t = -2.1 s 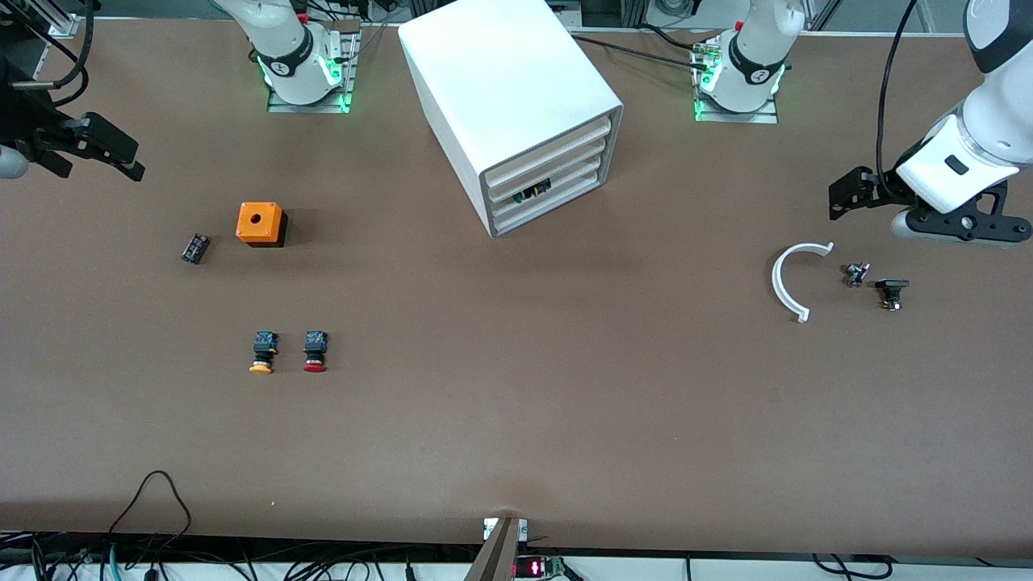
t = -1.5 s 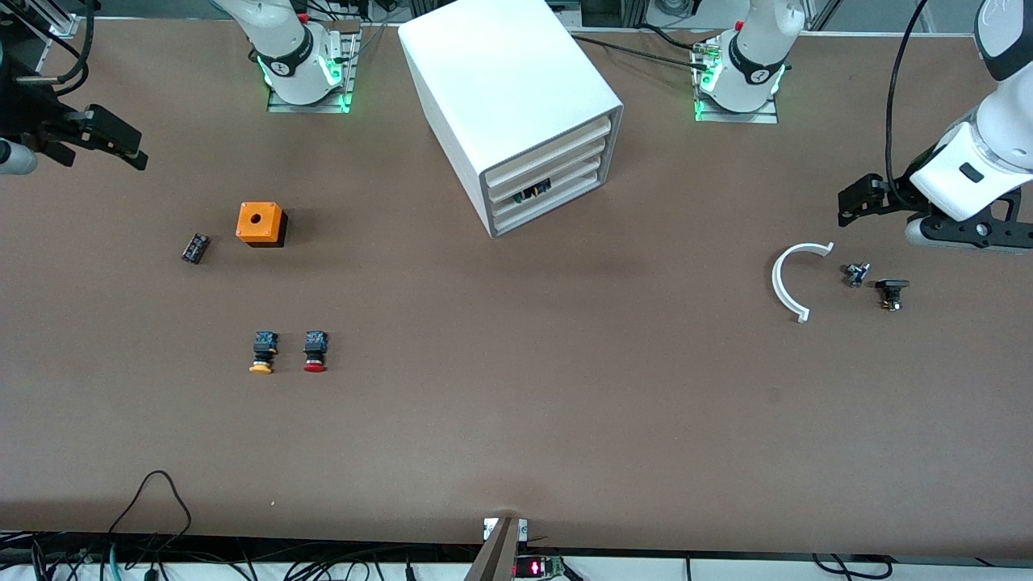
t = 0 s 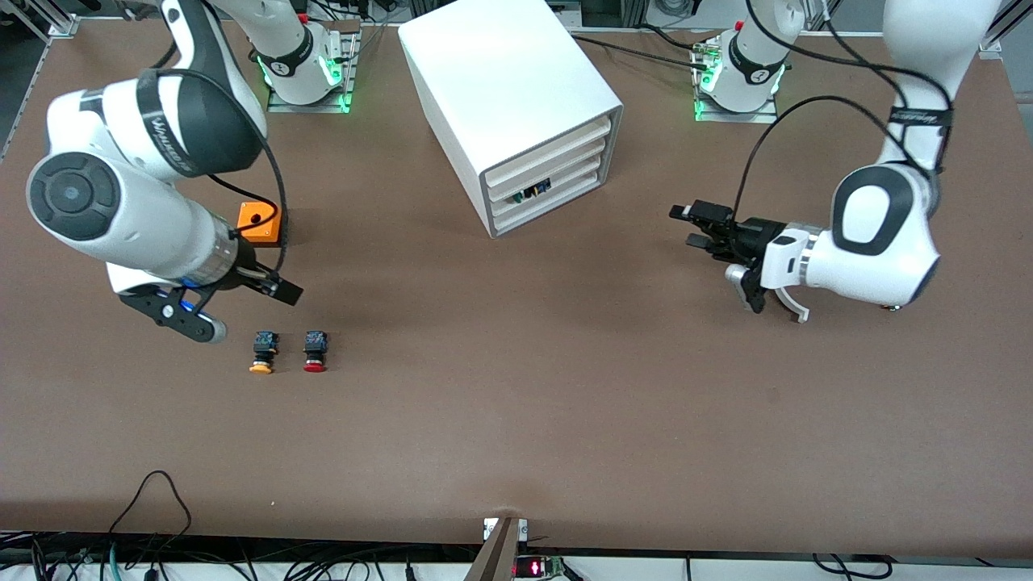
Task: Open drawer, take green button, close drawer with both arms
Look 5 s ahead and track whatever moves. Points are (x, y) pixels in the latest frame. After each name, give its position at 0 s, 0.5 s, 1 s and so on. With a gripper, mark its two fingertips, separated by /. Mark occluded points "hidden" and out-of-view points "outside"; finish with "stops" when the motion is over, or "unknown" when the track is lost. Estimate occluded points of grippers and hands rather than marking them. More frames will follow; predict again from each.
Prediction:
green push button: (531, 190) (531, 190) (531, 190) (531, 190) (531, 190) (533, 194) (563, 243) (578, 269) stops
white drawer: (526, 160) (526, 160) (526, 160) (526, 160) (526, 160) (528, 163) (555, 202) (568, 222) stops
robot's left gripper: (670, 212)/(685, 238) (608, 187)/(612, 214) (585, 182)/(585, 194) (574, 180)/(574, 191) (562, 175)/(563, 182) (564, 181)/(565, 184) (595, 230)/(595, 233) (611, 261)/(613, 265) (630, 270)/(638, 281) (672, 287)/(692, 297) (705, 291)/(735, 300)
robot's right gripper: (242, 267)/(291, 294) (299, 275)/(338, 312) (341, 283)/(368, 328) (365, 289)/(387, 337) (394, 297)/(410, 348) (430, 293)/(443, 345) (484, 278)/(497, 328) (529, 263)/(546, 308) (556, 249)/(575, 288) (569, 247)/(588, 284) (574, 246)/(593, 281)

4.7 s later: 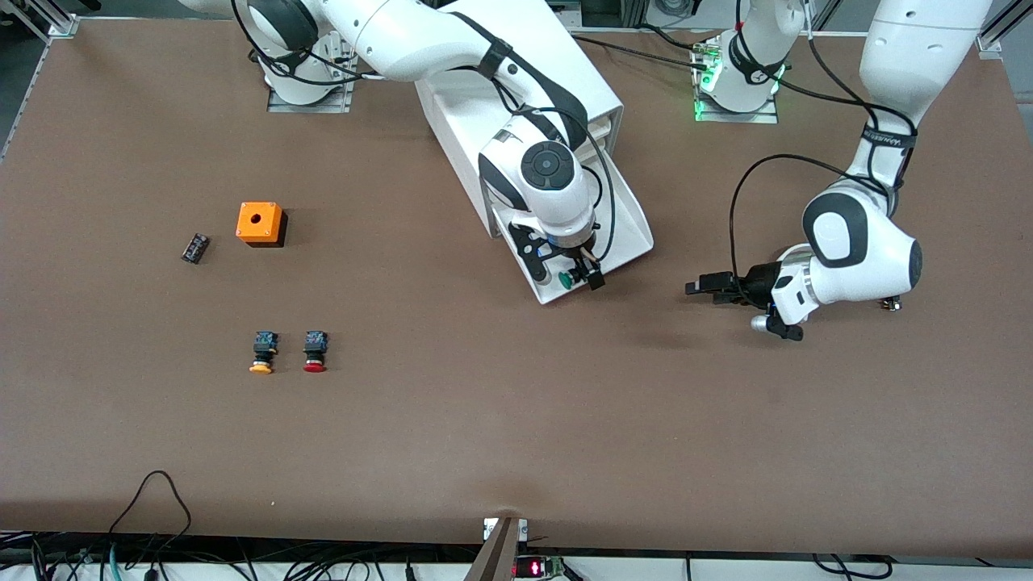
green push button: (578, 273) (575, 272) (572, 271) (556, 286) (502, 307) (424, 318) (373, 331) (358, 342) (361, 346) stops
white drawer: (570, 226) (570, 226) (570, 226) (570, 226) (570, 226) (570, 226) (570, 226) (562, 218) (544, 190) (528, 163) (526, 160)
robot's left gripper: (687, 291)/(712, 300) (726, 289)/(763, 298) (746, 271)/(791, 277) (716, 253)/(764, 251) (636, 270)/(681, 257) (602, 295)/(642, 278) (601, 297)/(641, 279) (581, 281)/(620, 265) (550, 248)/(588, 233) (533, 224)/(571, 210) (526, 211)/(564, 196)
robot's right gripper: (573, 246)/(592, 282) (578, 253)/(592, 277) (577, 260)/(586, 276) (571, 268)/(582, 284) (507, 290)/(523, 304) (417, 298)/(437, 305) (360, 312)/(381, 314) (344, 331)/(363, 331) (353, 339)/(371, 338) (347, 342)/(376, 341) (303, 348)/(348, 349)

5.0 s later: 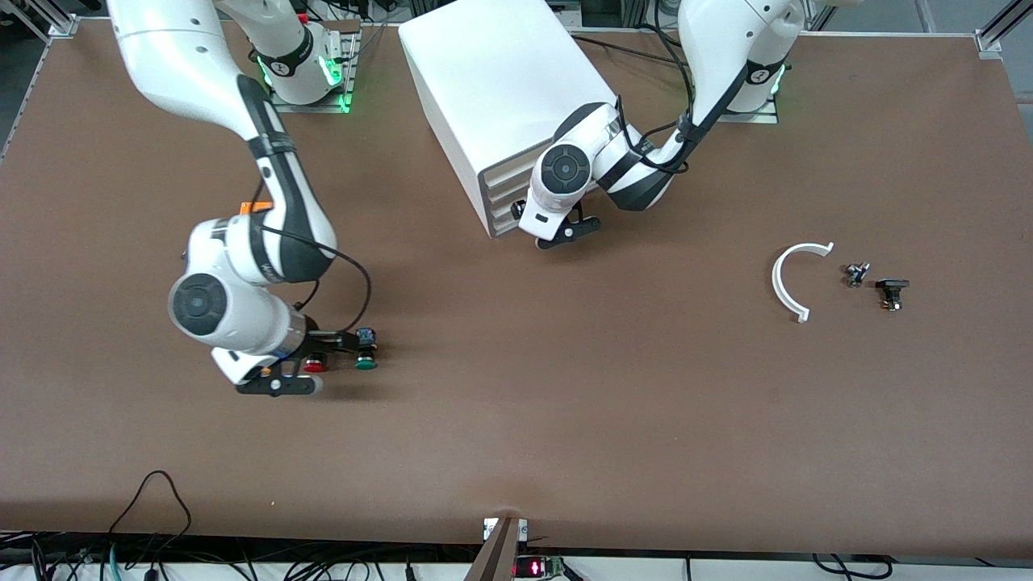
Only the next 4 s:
robot's left gripper: (526, 211)/(564, 196) (534, 215)/(573, 199) (581, 234)/(626, 225) (661, 248)/(713, 249) (801, 241)/(857, 253) (837, 229)/(898, 238) (838, 214)/(900, 223) stops
robot's right gripper: (303, 348)/(348, 349) (218, 358)/(268, 358) (153, 319)/(204, 323) (102, 245)/(160, 249) (82, 192)/(145, 197) (94, 188)/(161, 193) (68, 187)/(137, 192) (82, 190)/(151, 192) (82, 196)/(150, 197)

